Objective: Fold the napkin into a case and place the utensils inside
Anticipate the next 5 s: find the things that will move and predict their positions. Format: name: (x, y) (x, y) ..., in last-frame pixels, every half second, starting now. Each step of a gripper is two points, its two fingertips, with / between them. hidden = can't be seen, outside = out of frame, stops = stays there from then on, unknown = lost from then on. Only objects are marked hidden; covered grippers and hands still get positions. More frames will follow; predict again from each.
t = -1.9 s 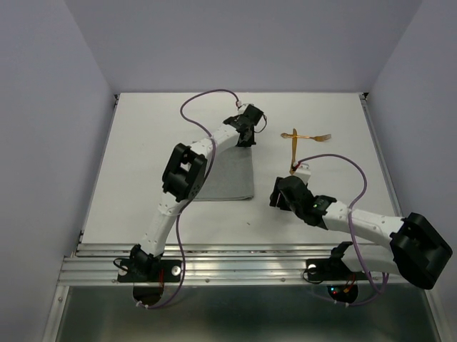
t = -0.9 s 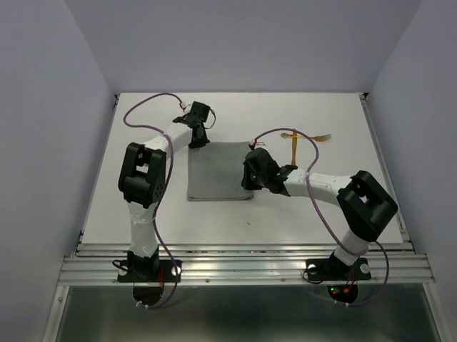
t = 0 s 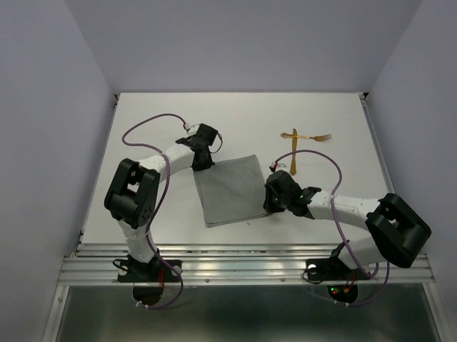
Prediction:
robot's left gripper: (204, 167)/(204, 167) (190, 170)/(205, 164) (196, 169)/(204, 166) (186, 164)/(200, 158) (153, 164)/(165, 154) (155, 171)/(167, 162) (157, 172)/(170, 163) (159, 176)/(172, 167) stops
robot's right gripper: (264, 206)/(265, 205) (259, 196)/(264, 196) (259, 196)/(265, 196) (235, 183)/(251, 179) (207, 189)/(225, 180) (206, 209)/(223, 198) (201, 205)/(219, 194) (207, 216)/(222, 208) (209, 218)/(223, 210) (208, 207)/(224, 197) (198, 181)/(217, 172)

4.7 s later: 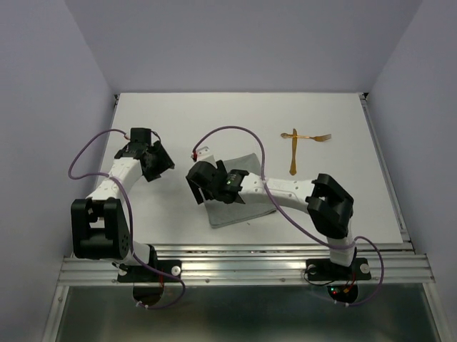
robot's left gripper: (160, 175)/(173, 167) (161, 175)/(173, 167) (161, 176)/(173, 167) (162, 176)/(175, 167) (180, 182)/(194, 171) (193, 185)/(202, 175) (202, 183)/(202, 183) (199, 184)/(199, 184) stops
robot's right gripper: (200, 192)/(219, 183) (196, 180)/(214, 171) (196, 178)/(206, 173) (203, 177)/(203, 177) (204, 186)/(204, 186) (202, 185)/(202, 185) (200, 188)/(204, 185) (197, 188)/(213, 177) (196, 193)/(211, 181) (200, 186)/(209, 179) (201, 183)/(201, 183)

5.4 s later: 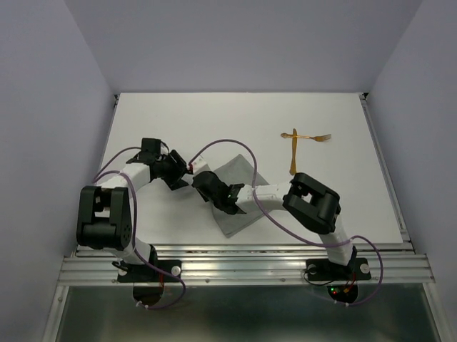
robot's left gripper: (188, 183)/(196, 173) (180, 179)/(189, 169) (181, 179)/(187, 173) (191, 181)/(195, 178) (196, 182)/(200, 180) (205, 186)/(208, 185) (207, 185)/(209, 183) stops
robot's right gripper: (204, 184)/(204, 184) (202, 185)/(202, 185) (201, 188)/(201, 188) (201, 194)/(201, 194) (206, 195)/(206, 195) (207, 196)/(207, 196) (203, 192)/(209, 194) (215, 184)/(229, 184) (218, 217)/(235, 203) (233, 215)/(239, 209) (238, 206)/(238, 206)

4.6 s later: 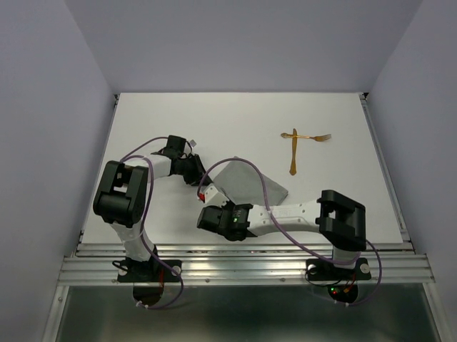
grey cloth napkin: (245, 193) (246, 192) (246, 192) (246, 193) (246, 194) (246, 194) (246, 194) (247, 194) (251, 193) (254, 191) (255, 190)
robot's left gripper: (210, 183)/(212, 182) (210, 183)/(212, 182) (210, 183)/(212, 182) (208, 182)/(212, 180) (199, 169)/(211, 166) (194, 184)/(211, 180) (205, 188)/(213, 186) (213, 184)/(213, 184) (221, 173)/(221, 173) (226, 171)/(226, 171) (228, 168)/(228, 168)
robot's right gripper: (235, 211)/(236, 211) (240, 204)/(240, 204) (241, 209)/(241, 209) (243, 212)/(243, 212) (240, 216)/(240, 216) (240, 216)/(240, 216) (240, 216)/(240, 216) (240, 216)/(240, 216) (240, 212)/(240, 212) (244, 211)/(244, 211) (247, 208)/(247, 208)

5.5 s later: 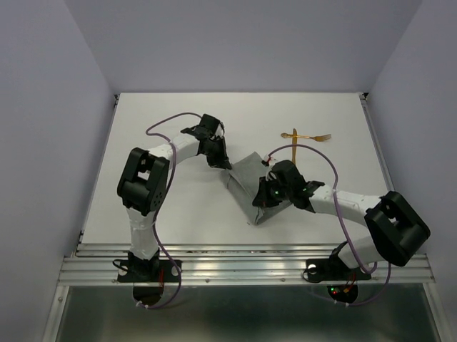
robot's left gripper: (230, 167)/(230, 167) (232, 166)/(237, 164) (227, 156)/(235, 154) (225, 165)/(225, 165) (229, 167)/(229, 167) (226, 161)/(226, 161) (223, 170)/(223, 170) (230, 170)/(230, 170) stops

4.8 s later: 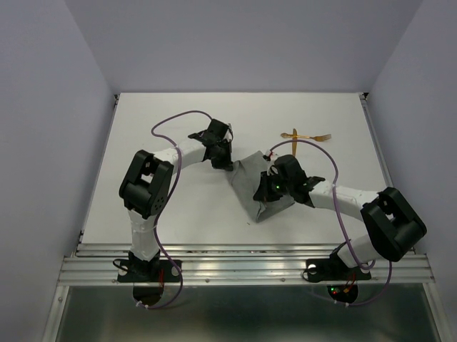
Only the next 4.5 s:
robot's right gripper: (253, 198)/(253, 198) (257, 197)/(257, 197) (258, 197)/(258, 197) (260, 197)/(260, 197) (263, 191)/(271, 190) (249, 207)/(251, 206) (254, 208)/(255, 208) (264, 205)/(264, 205) (266, 207)/(266, 207) (257, 203)/(258, 203)

